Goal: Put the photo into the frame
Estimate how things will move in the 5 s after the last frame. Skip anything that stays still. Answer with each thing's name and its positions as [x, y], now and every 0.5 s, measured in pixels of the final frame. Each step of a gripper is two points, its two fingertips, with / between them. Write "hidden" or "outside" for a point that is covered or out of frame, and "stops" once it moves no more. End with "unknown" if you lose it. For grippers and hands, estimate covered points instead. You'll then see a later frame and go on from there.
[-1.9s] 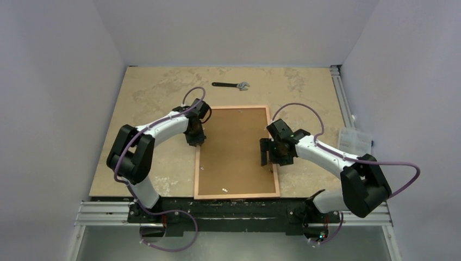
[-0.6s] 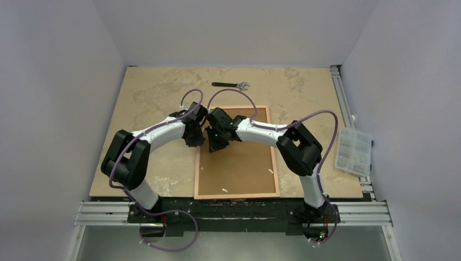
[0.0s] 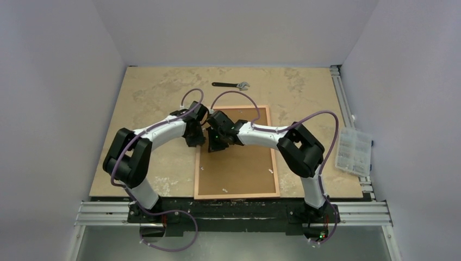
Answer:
robot's left gripper: [198, 148]/[202, 147] [198, 149]/[202, 148] [198, 148]/[208, 144] [197, 144]/[209, 138] [195, 134]/[205, 130] [198, 131]/[202, 130] [198, 131]/[203, 130] [190, 142]/[209, 134] [190, 157]/[208, 148] stops
robot's right gripper: [211, 154]/[212, 154] [208, 155]/[208, 155] [218, 156]/[223, 156] [251, 126]/[265, 132] [254, 131]/[267, 138] [253, 131]/[266, 138] [255, 133]/[269, 139] [259, 133]/[276, 139] [264, 137]/[281, 142] [261, 125]/[276, 127] [267, 126]/[272, 126]

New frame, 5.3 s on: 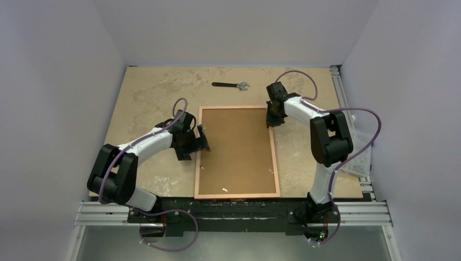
robot's left gripper: [191, 158]/[209, 150] [191, 158]/[209, 150] [191, 158]/[209, 150] [191, 158]/[210, 150] [191, 158]/[210, 150] [191, 158]/[210, 150] [191, 158]/[210, 151] [191, 158]/[209, 151] [185, 154]/[205, 149] [179, 177]/[197, 168] [184, 186]/[195, 179]
robot's right gripper: [269, 126]/[271, 126] [266, 128]/[273, 129] [265, 128]/[272, 130] [267, 130]/[271, 131] [266, 130]/[270, 131] [260, 131]/[270, 132] [266, 131]/[268, 131] [269, 131]/[271, 132] [277, 138]/[280, 140] [276, 139]/[278, 142] [274, 133]/[282, 142]

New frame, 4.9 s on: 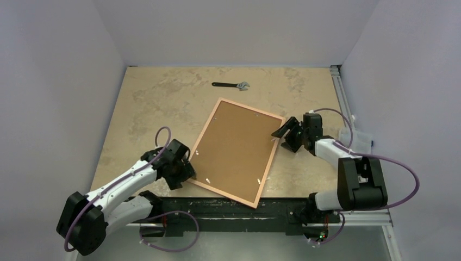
pink picture frame with brown backing: [235, 151] [250, 161] [255, 166] [258, 169] [258, 169] [256, 169] [245, 169] [235, 168] [236, 162] [239, 159] [239, 159]
robot's left gripper: [182, 185]/[195, 177] [195, 169]/[197, 168] [197, 153]/[207, 151] [190, 163]/[209, 156] [198, 165]/[215, 156] [202, 153]/[217, 142] [194, 138]/[211, 130] [173, 164]/[193, 156] [185, 163]/[204, 156] [187, 152]/[206, 148] [183, 153]/[200, 147]
robot's right gripper: [273, 134]/[282, 143] [276, 129]/[286, 137] [281, 129]/[295, 137] [293, 135]/[310, 147] [296, 139]/[311, 151] [287, 139]/[302, 149] [265, 142]/[280, 150] [268, 149]/[285, 157] [270, 152]/[286, 159] stops

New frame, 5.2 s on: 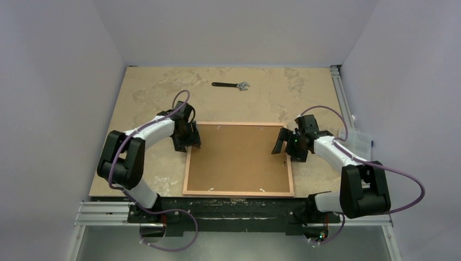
pink picture frame with brown backing: [239, 159] [239, 159] [239, 159] [239, 159] [239, 159] [238, 158] [236, 158] [231, 157] [226, 156] [222, 155] [222, 156]
robot's left gripper: [186, 151]/[199, 147] [189, 149]/[196, 146] [191, 147]/[192, 147] [189, 147]/[200, 143] [190, 145]/[194, 143] [191, 144]/[193, 144] [190, 143]/[203, 136] [178, 154]/[192, 146] [170, 153]/[184, 145] stops
robot's right gripper: [272, 153]/[289, 160] [272, 153]/[289, 160] [272, 153]/[289, 160] [272, 153]/[289, 160] [272, 154]/[288, 160] [272, 154]/[288, 160] [272, 154]/[288, 160] [256, 151]/[273, 154] [262, 155]/[280, 156] [264, 156]/[273, 157] [270, 156]/[272, 157]

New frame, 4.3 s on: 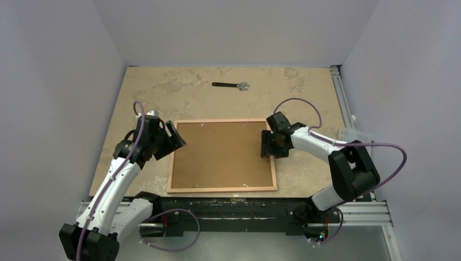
pink picture frame with brown backing: [223, 155] [222, 156] [221, 156] [221, 156] [221, 156] [221, 156] [221, 156] [221, 156] [221, 156] [221, 156] [214, 147]
robot's left gripper: [171, 151]/[185, 143] [171, 151]/[185, 143] [172, 151]/[185, 144] [173, 151]/[186, 144] [173, 151]/[187, 144] [173, 151]/[187, 144] [173, 151]/[189, 144] [176, 149]/[194, 141] [191, 148]/[209, 145] [199, 144]/[216, 143] [215, 141]/[232, 148]
robot's right gripper: [263, 156]/[276, 157] [270, 157]/[272, 157] [269, 158]/[274, 158] [266, 160]/[277, 161] [269, 161]/[272, 161] [266, 160]/[273, 161] [258, 158]/[275, 158] [258, 163]/[274, 163] [265, 175]/[276, 175] [270, 182]/[272, 182] [264, 166]/[266, 166]

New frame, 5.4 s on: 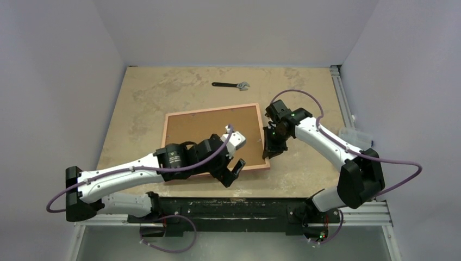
pink picture frame with brown backing: [213, 141] [213, 142] [211, 145] [206, 144] [203, 141] [198, 137] [195, 132] [195, 123] [188, 119] [191, 127] [210, 136]
robot's left gripper: [221, 158]/[237, 175] [227, 162]/[240, 183] [224, 159]/[232, 172] [220, 159]/[221, 163] [213, 157]/[216, 160] [205, 151]/[208, 155] [184, 145]/[189, 149] [187, 143]/[192, 146] [178, 140]/[183, 141] [177, 148]/[181, 147] [194, 154]/[197, 152]
robot's right gripper: [265, 157]/[267, 157] [265, 156]/[267, 157] [266, 157]/[268, 157] [261, 152]/[263, 152] [251, 136]/[265, 135] [259, 120]/[274, 115] [258, 118]/[270, 103] [251, 127]/[260, 112] [250, 130]/[259, 116] [249, 134]/[259, 121] [248, 136]/[258, 125]

